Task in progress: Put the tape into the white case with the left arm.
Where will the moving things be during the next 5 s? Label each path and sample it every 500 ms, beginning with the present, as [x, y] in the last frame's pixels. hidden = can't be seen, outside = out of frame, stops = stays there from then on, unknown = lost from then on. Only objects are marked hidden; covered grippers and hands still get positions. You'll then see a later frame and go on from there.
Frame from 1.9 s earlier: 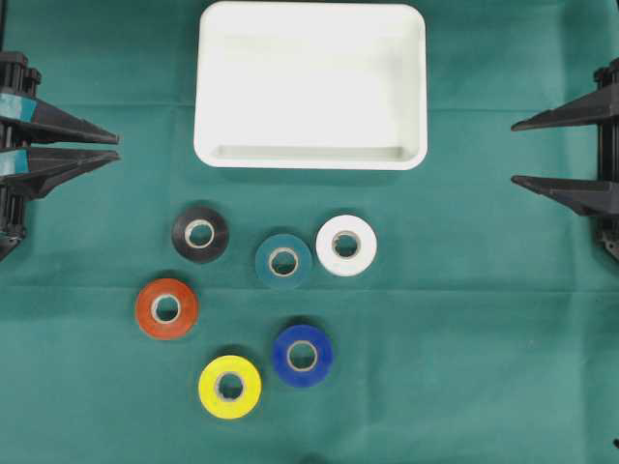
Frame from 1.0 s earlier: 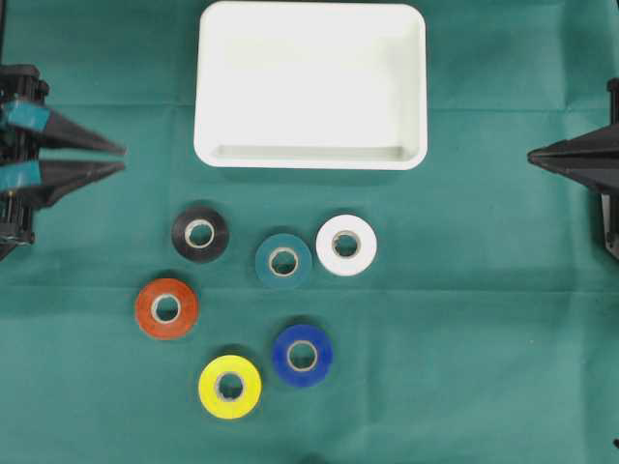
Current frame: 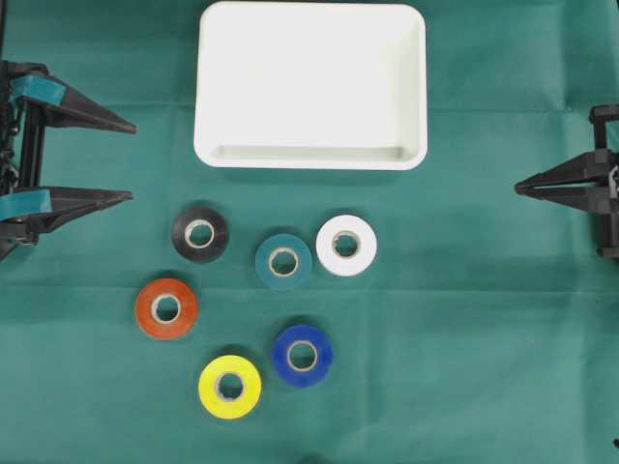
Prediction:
robot's left gripper: [110, 161] [142, 184] [160, 200] [164, 254] [156, 308] [195, 324] [254, 329] [292, 340] [301, 328] [309, 329] [308, 330]

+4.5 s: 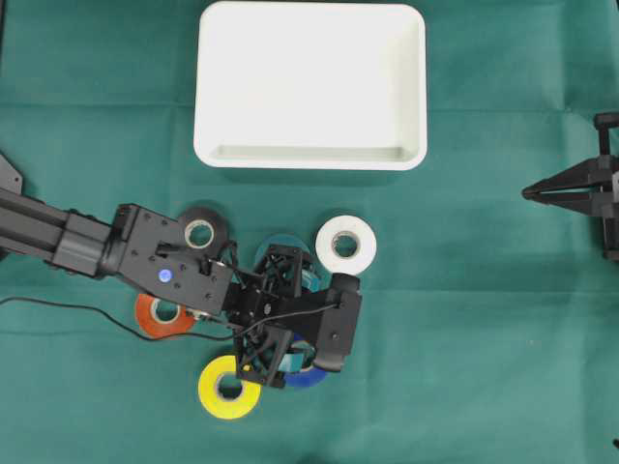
blue tape roll: [303, 356] [298, 357] [294, 357] [293, 314] [294, 241] [296, 169] [266, 106] [246, 58] [246, 66] stops
robot's left gripper: [309, 329] [308, 330] [307, 331] [294, 347] [301, 278] [291, 144] [258, 69] [236, 32] [232, 31] [210, 37] [142, 99]

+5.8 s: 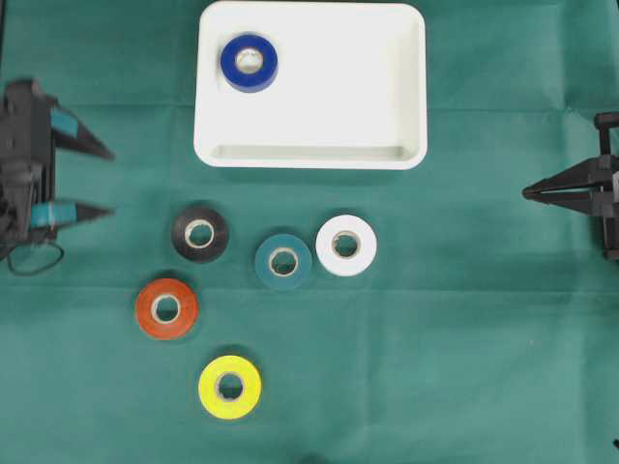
red tape roll: [166, 308] [166, 308] [166, 308] [166, 308] [166, 308] [166, 308] [166, 308] [168, 309] [175, 314] [181, 326] [200, 259]
robot's left gripper: [98, 182] [85, 253] [96, 257] [147, 273] [154, 278] [162, 282] [169, 288] [172, 289] [174, 292] [182, 303] [208, 241]

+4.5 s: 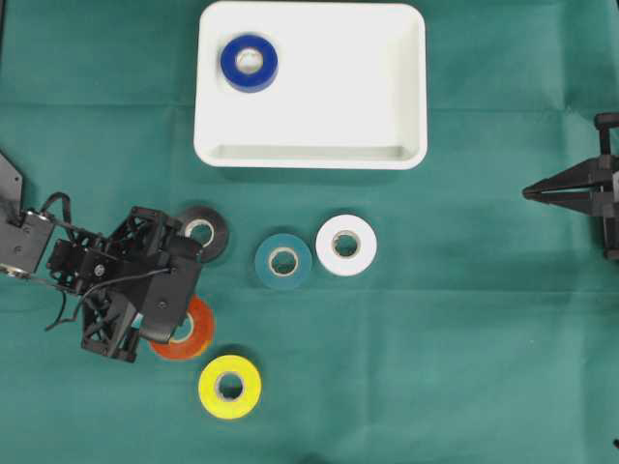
red tape roll: [181, 327] [201, 255] [221, 184] [240, 112] [251, 116] stops
robot's left gripper: [181, 303] [210, 233] [219, 108] [225, 86] [224, 84] [221, 86] [151, 115] [89, 136] [79, 137] [80, 195] [79, 213]

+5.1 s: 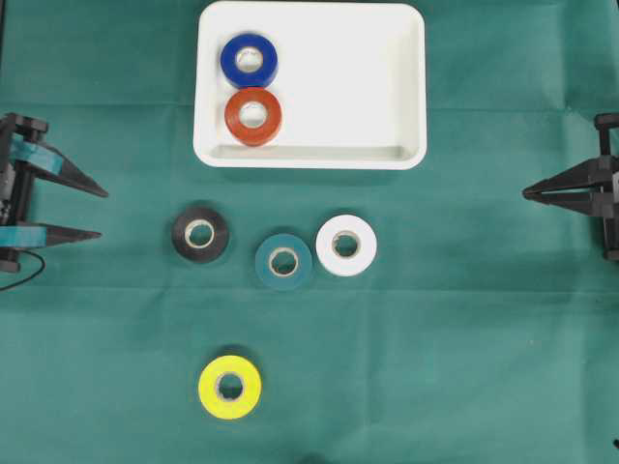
robot's left gripper: [84, 213] [147, 234] [213, 248] [260, 264] [272, 272] [273, 273] [280, 280] [281, 282] [279, 279] [269, 281] [280, 259]

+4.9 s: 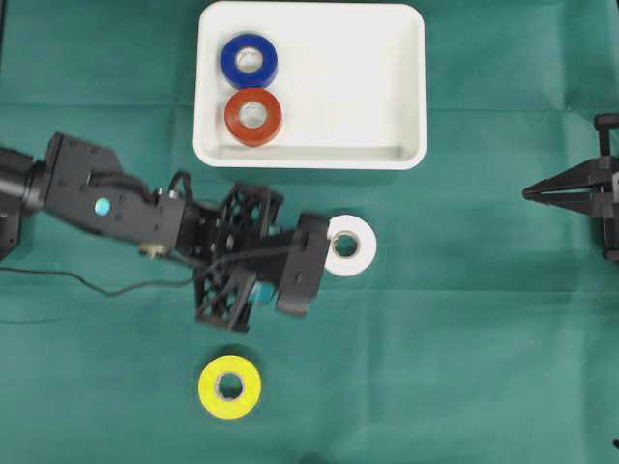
teal tape roll: hidden hidden [301, 44] [303, 47] [309, 56] stops
robot's left gripper: [276, 274] [298, 158] [303, 67] [305, 55] [306, 57] [263, 68] [185, 99] [143, 138] [106, 154] [101, 177] [95, 227]

